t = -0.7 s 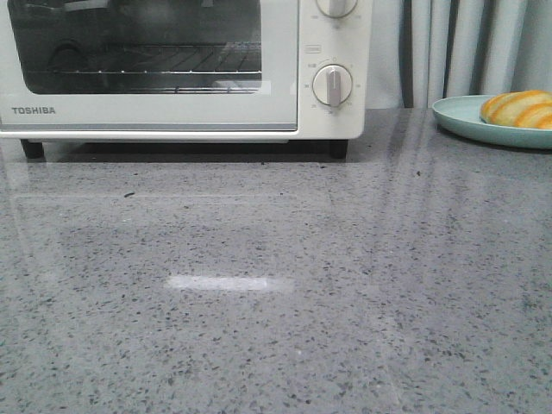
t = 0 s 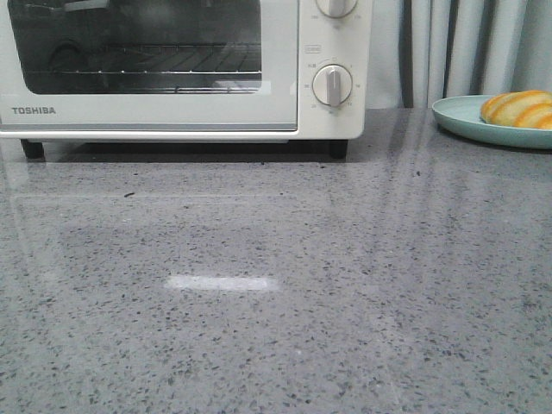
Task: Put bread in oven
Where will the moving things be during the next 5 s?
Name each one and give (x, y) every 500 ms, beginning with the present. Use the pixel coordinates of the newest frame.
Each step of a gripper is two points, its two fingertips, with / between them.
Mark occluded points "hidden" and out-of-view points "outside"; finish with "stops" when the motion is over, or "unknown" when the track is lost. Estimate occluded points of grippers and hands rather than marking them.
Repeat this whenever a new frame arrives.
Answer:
striped bread roll: (523, 110) (523, 110) (523, 110) (523, 110) (523, 110) (523, 110) (523, 110) (523, 110) (523, 110) (521, 107) (516, 3)
oven door with glass window: (145, 59) (145, 59) (145, 59) (145, 59) (145, 59) (145, 59) (140, 119) (140, 164) stops
left gripper: outside outside outside outside outside outside (95, 112)/(84, 141) (46, 91)/(37, 121) outside outside outside

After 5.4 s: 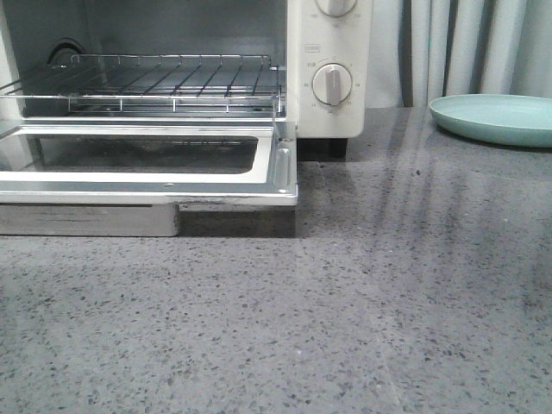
striped bread roll: hidden (81, 30) (135, 52) (136, 59) stops
right gripper: outside (135, 72)/(108, 43) (223, 59)/(160, 67) outside outside outside outside outside outside outside outside

